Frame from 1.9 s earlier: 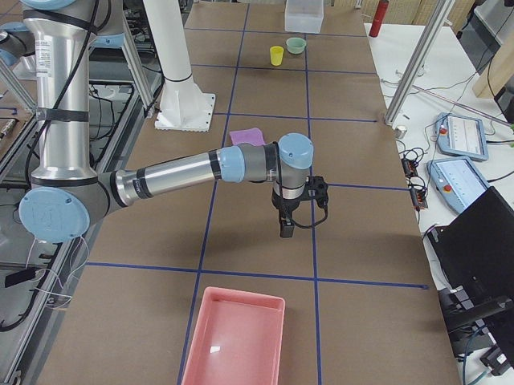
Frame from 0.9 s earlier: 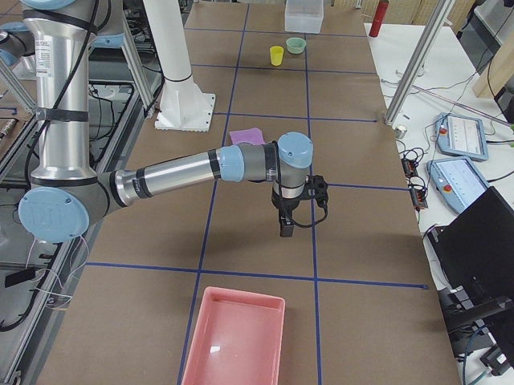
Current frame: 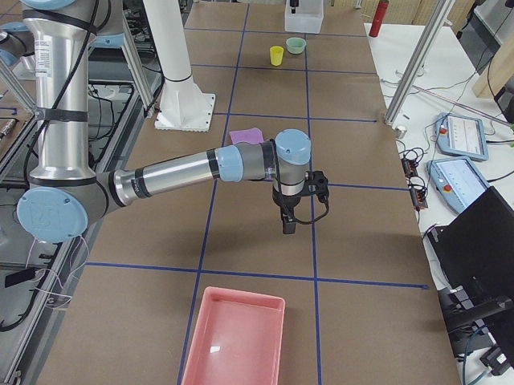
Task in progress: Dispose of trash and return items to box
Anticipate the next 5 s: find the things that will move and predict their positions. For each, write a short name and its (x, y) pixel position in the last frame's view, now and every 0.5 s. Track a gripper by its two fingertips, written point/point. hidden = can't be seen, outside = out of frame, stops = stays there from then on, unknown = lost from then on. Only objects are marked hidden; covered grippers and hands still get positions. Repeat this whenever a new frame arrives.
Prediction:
purple cloth: (249, 141) hidden hidden hidden hidden (249, 141) (251, 142) (253, 144) (253, 164) (250, 202) (247, 239)
robot's left gripper: (296, 10)/(293, 16) (293, 16)/(290, 22) (291, 18)/(289, 24) (291, 18)/(288, 24) (287, 13)/(285, 19) stops
robot's right gripper: (281, 208)/(286, 233) (284, 203)/(289, 228) (287, 176)/(289, 198) (271, 143)/(270, 162) (256, 135)/(254, 151) (256, 135)/(254, 150) (257, 138)/(256, 146) (258, 139)/(258, 139) (260, 141)/(260, 141) (263, 171)/(263, 171) (256, 219)/(256, 219)

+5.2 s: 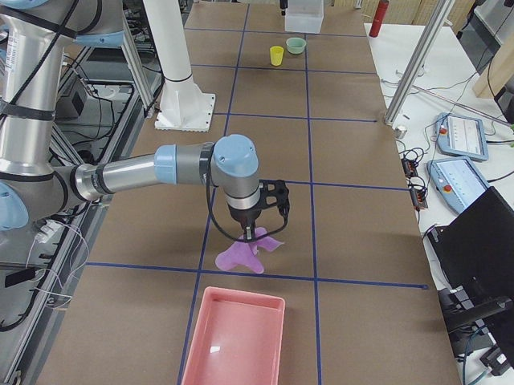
purple cloth: (246, 253) (236, 304) (229, 342) (231, 343) stops
yellow cup: (276, 55) (276, 55) (276, 55) (276, 55) (276, 55) (276, 55) (278, 52) (284, 39) (290, 25) (296, 14) (300, 7)
robot's left gripper: (286, 13)/(283, 19) (286, 14)/(284, 20) (286, 14)/(284, 20) (288, 23)/(287, 29) (282, 42)/(282, 49) (279, 48)/(278, 54) (279, 51)/(279, 54) (276, 46)/(276, 46) (285, 27)/(285, 27) (299, 10)/(299, 10) outside
robot's right gripper: (250, 238)/(250, 239) (236, 302)/(236, 302) (231, 329)/(231, 330) (235, 312)/(237, 332) (245, 289)/(248, 323) (246, 287)/(250, 321) (247, 285)/(251, 319) (249, 280)/(254, 314) stops

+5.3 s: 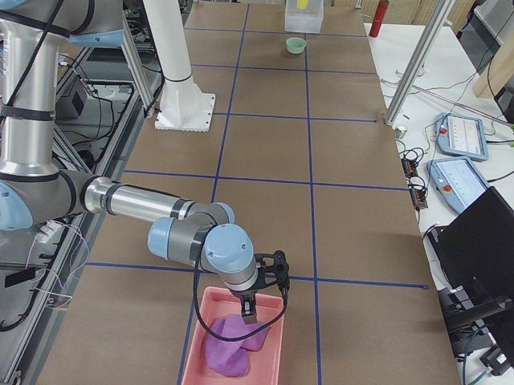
yellow cup: (303, 2) (299, 5) (294, 7) stops
pale green bowl: (296, 45) (296, 45) (296, 45) (296, 45) (296, 45) (296, 45) (296, 45) (296, 44) (298, 39) (300, 33) (305, 15)
robot's left gripper: outside (297, 4)/(297, 4) (294, 5)/(294, 6) (298, 2)/(296, 4) outside (298, 14)/(299, 18) (294, 34)/(295, 39) (297, 39)/(297, 44) (297, 43)/(297, 43) (298, 35)/(298, 36) (304, 17)/(304, 17)
robot's right gripper: (250, 280)/(253, 314) (250, 280)/(253, 314) (250, 279)/(253, 313) (249, 279)/(253, 313) (252, 271)/(255, 305) (266, 235)/(267, 265) (271, 197)/(270, 223) (271, 185)/(269, 211) stops

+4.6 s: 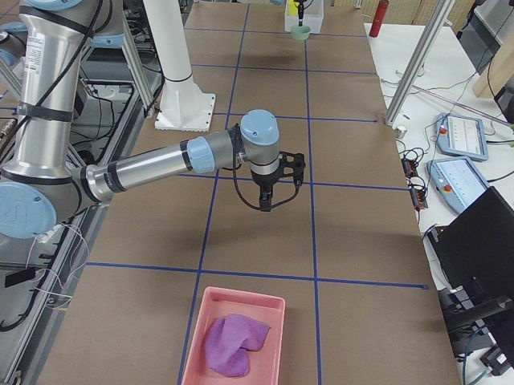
pale green bowl: (300, 32) (306, 11) (309, 2) (311, 3) (310, 5) stops
robot's left gripper: (299, 32)/(299, 32) (306, 11)/(306, 11) outside (311, 3)/(311, 3) (304, 13)/(304, 13) (303, 16)/(302, 17) (305, 14)/(304, 16) outside/(314, 2) (309, 2)/(308, 7) outside/(287, 6) outside/(279, 6)
robot's right gripper: (270, 184)/(268, 209) (270, 185)/(268, 210) (269, 185)/(267, 210) (269, 185)/(267, 210) (269, 185)/(267, 210) (269, 185)/(267, 211) (269, 185)/(267, 211) (270, 186)/(267, 211) (270, 187)/(268, 212) (270, 191)/(268, 216) (269, 197)/(266, 222)

